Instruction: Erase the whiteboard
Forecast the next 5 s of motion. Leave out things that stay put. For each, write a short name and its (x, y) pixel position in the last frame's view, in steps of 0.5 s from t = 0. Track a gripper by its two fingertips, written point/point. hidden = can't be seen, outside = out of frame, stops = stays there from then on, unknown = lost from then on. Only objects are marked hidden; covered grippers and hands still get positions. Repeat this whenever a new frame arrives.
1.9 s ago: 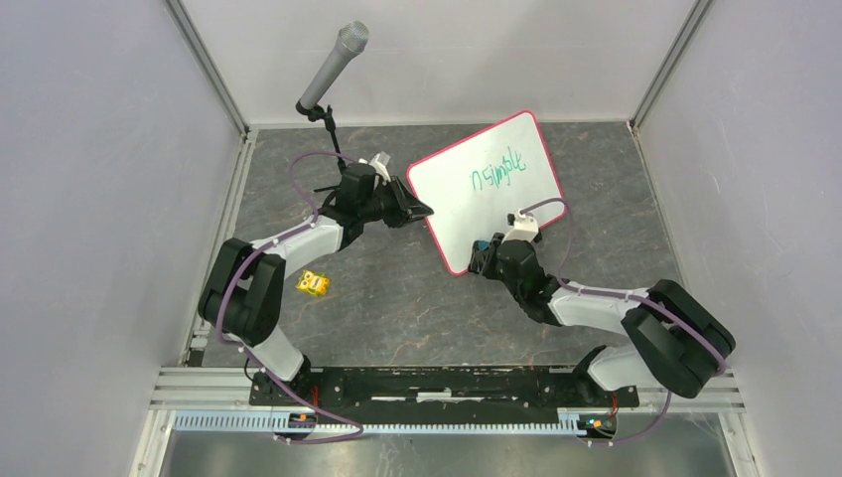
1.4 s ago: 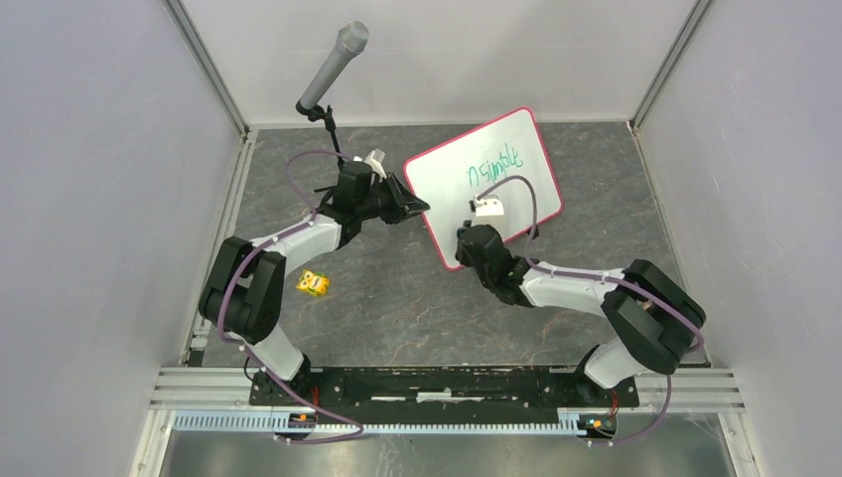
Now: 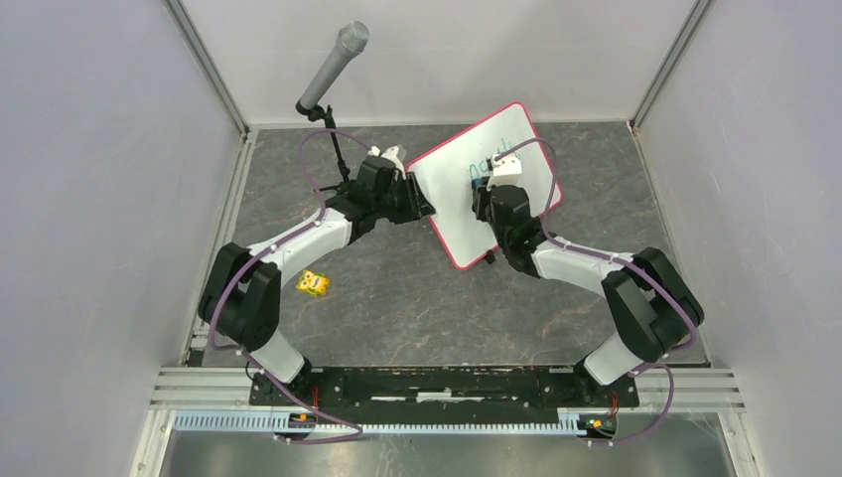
blue eraser: (480, 190) (462, 169) (467, 161) (481, 162) (481, 165) (488, 167) (474, 175) (485, 165) (510, 171) (483, 160) (491, 156)
robot's right gripper: (479, 191)/(483, 190) (457, 161)/(461, 160) (462, 159)/(467, 159) (490, 159)/(494, 159) (456, 169)/(460, 168) (501, 164)/(505, 165) (476, 173)/(480, 173) (476, 165)/(480, 164) (513, 168)/(518, 169) (477, 160)/(482, 160) (520, 156)/(524, 157)

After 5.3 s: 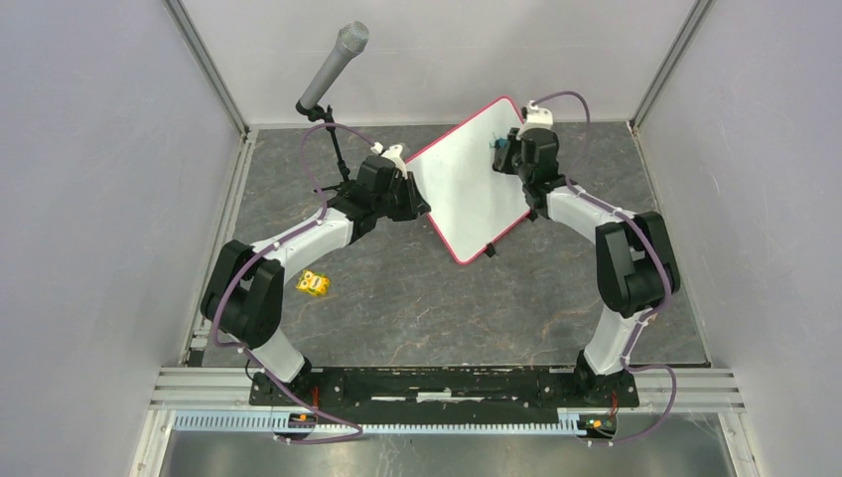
blue eraser: (500, 153) (499, 139) (502, 141) (488, 132) (494, 132) (504, 140) (516, 151) (509, 170) (503, 194) (489, 272) (486, 314)
robot's left gripper: (424, 208)/(427, 208) (424, 208)/(427, 207) (424, 208)/(427, 208) (424, 207)/(427, 207) (424, 207)/(427, 207) (424, 207)/(428, 207) (424, 208)/(428, 208) (423, 208)/(429, 208) (409, 200)/(438, 199) (393, 184)/(425, 183) (387, 185)/(420, 184)
robot's right gripper: (500, 152)/(504, 152) (500, 136)/(504, 137) (515, 144)/(519, 145) (474, 128)/(478, 128) (509, 134)/(512, 135) (472, 124)/(476, 125) (519, 150)/(523, 151) (509, 161)/(512, 161) (504, 187)/(509, 186) (488, 287)/(492, 285) (475, 324)/(500, 306)

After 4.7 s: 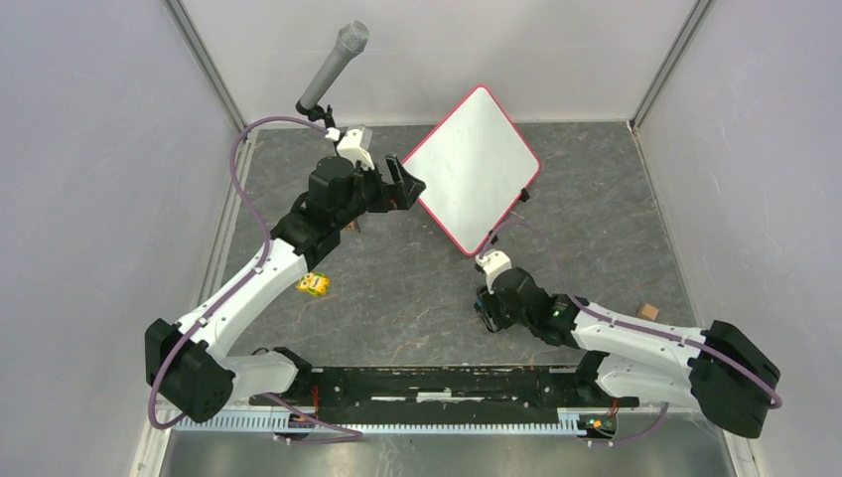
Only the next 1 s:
robot's left gripper: (390, 185)/(422, 183) (383, 181)/(417, 181) (353, 160)/(382, 176)
robot's right gripper: (483, 312)/(493, 305) (471, 317)/(501, 295) (497, 235)/(540, 215)

